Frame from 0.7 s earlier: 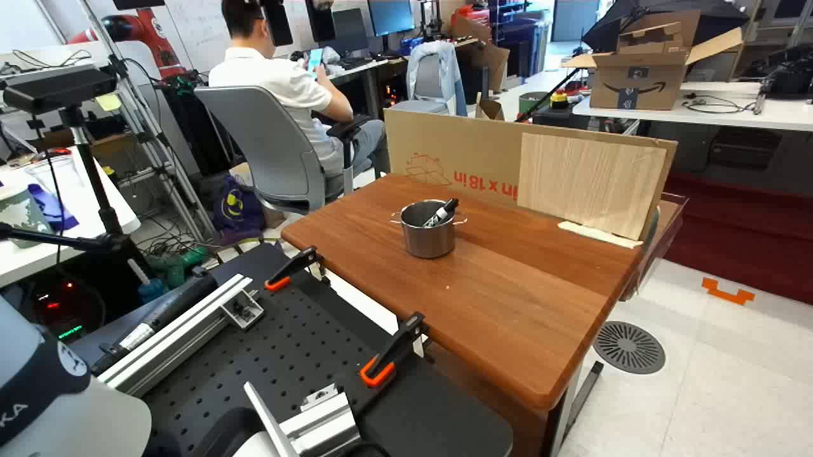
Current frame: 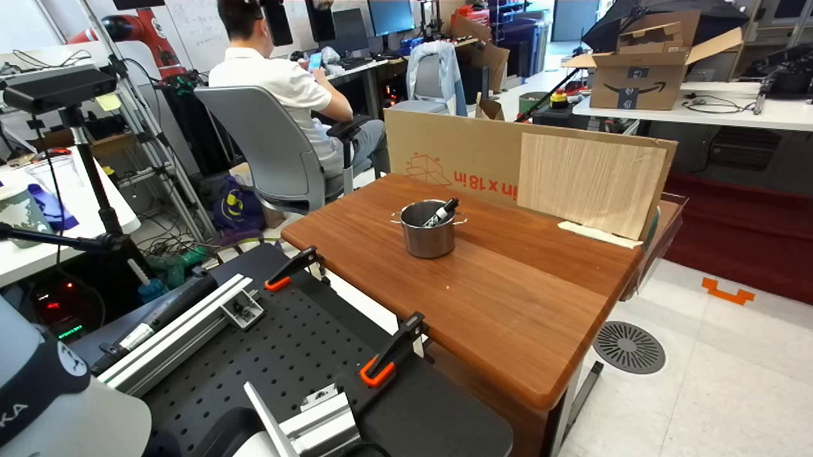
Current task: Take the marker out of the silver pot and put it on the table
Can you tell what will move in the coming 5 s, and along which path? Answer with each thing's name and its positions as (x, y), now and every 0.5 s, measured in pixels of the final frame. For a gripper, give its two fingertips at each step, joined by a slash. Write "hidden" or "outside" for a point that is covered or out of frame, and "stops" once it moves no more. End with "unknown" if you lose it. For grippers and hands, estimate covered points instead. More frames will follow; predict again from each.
gripper: (325, 41)/(286, 46) (325, 41)/(286, 46) (325, 41)/(286, 46) (325, 41)/(286, 46) (325, 41)/(286, 46) (325, 43)/(286, 48) (354, 85)/(319, 78) (387, 148)/(362, 125) (414, 174)/(396, 148) (438, 199)/(424, 173) (451, 213)/(440, 188)

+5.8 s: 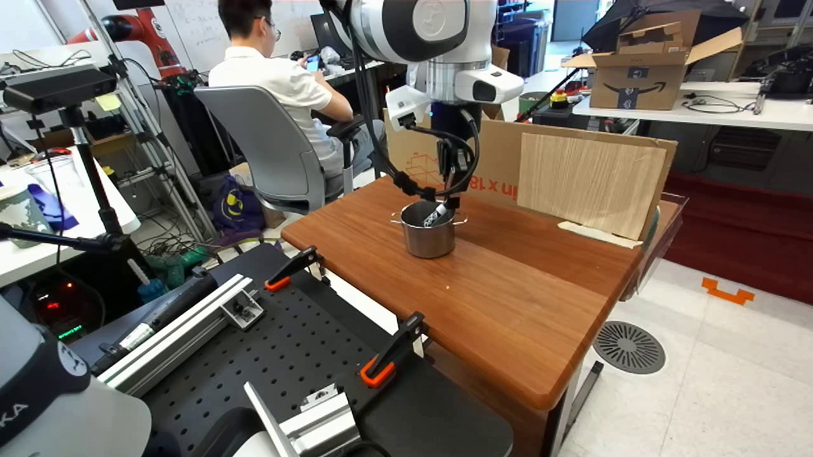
black Expo marker: (433, 220) (437, 195) (461, 179) (499, 195) (519, 223) (529, 242) (534, 249) stops
gripper: (453, 208)/(451, 203) (458, 180)/(455, 175) (484, 153)/(480, 149) (534, 171)/(527, 166) (548, 206)/(541, 201) (560, 232)/(552, 227) (565, 248)/(558, 243) (573, 249)/(554, 236) (581, 249)/(546, 226) (582, 220)/(543, 199) (558, 186)/(518, 167)

